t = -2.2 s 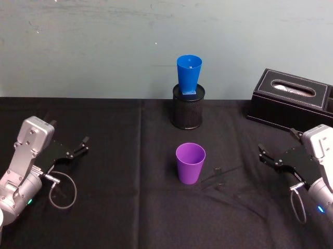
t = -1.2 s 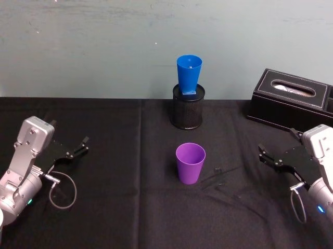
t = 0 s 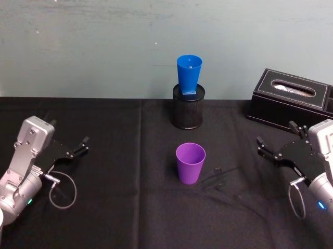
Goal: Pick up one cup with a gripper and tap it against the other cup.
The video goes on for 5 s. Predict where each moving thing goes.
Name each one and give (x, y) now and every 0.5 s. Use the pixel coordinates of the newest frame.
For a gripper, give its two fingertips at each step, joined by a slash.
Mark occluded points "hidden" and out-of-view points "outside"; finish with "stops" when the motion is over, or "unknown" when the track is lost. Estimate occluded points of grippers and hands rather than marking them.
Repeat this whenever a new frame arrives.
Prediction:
purple plastic cup: (190, 163) (190, 163) (190, 163) (190, 163) (190, 163) (190, 163) (190, 163) (189, 162) (189, 162) (189, 158) (191, 146)
robot's right gripper: (259, 141)/(289, 126) (232, 165)/(256, 146) (207, 188)/(224, 164) (195, 184)/(211, 161) (188, 175)/(204, 153) (180, 167)/(196, 146) (175, 166)/(191, 144) (174, 166)/(190, 145) (176, 163)/(188, 146) (176, 162)/(188, 146) (175, 145)/(188, 129)

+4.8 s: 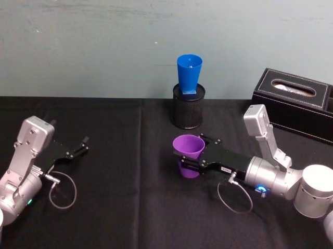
purple plastic cup: (189, 155) (193, 131) (191, 120) (190, 115) (189, 114) (189, 114) (189, 114) (189, 114) (189, 114) (189, 114) (195, 106)
robot's right gripper: (175, 155)/(187, 139) (178, 129)/(191, 114) (175, 118)/(189, 102) (173, 112)/(187, 96) (173, 112)/(187, 96) (173, 112)/(187, 96) (173, 112)/(187, 96) (173, 112)/(187, 96) (173, 112)/(187, 96) (173, 112)/(187, 96) (180, 103)/(195, 88)

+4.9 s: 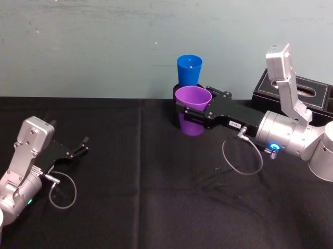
purple plastic cup: (193, 109) (202, 92) (200, 83) (197, 77) (196, 73) (195, 71) (194, 70) (194, 69) (195, 68) (195, 65) (196, 63)
robot's right gripper: (177, 107)/(192, 92) (187, 87)/(202, 76) (185, 77)/(200, 66) (182, 73)/(198, 62) (181, 68)/(197, 57) (182, 67)/(197, 57) (180, 64)/(196, 55) (179, 64)/(197, 55) (180, 63)/(199, 54) (180, 59)/(199, 51) (180, 57)/(199, 49)

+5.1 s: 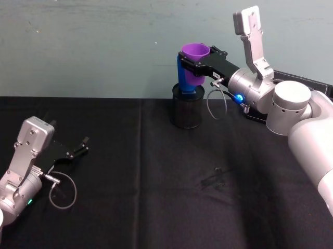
purple plastic cup: (196, 63) (196, 64) (196, 64) (196, 66) (195, 71) (195, 75) (195, 83) (197, 93) (197, 97) stops
robot's right gripper: (180, 57)/(199, 49) (181, 58)/(200, 50) (181, 58)/(200, 50) (181, 58)/(200, 50) (181, 61)/(200, 53) (180, 70)/(199, 61) (178, 75)/(198, 66) (181, 87)/(201, 77) (180, 91)/(200, 80) stops

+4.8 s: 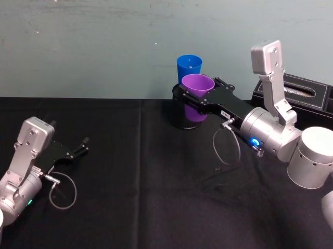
purple plastic cup: (197, 96) (197, 96) (192, 114) (190, 160) (196, 177) (198, 178) (199, 178) stops
robot's right gripper: (180, 90)/(200, 80) (180, 90)/(200, 80) (175, 110)/(195, 97) (174, 157)/(193, 143) (181, 176)/(198, 160) (183, 175)/(201, 161) (183, 175)/(201, 161) (180, 178)/(204, 159) (181, 161)/(207, 141) (213, 131)/(245, 122) (230, 138)/(263, 134)

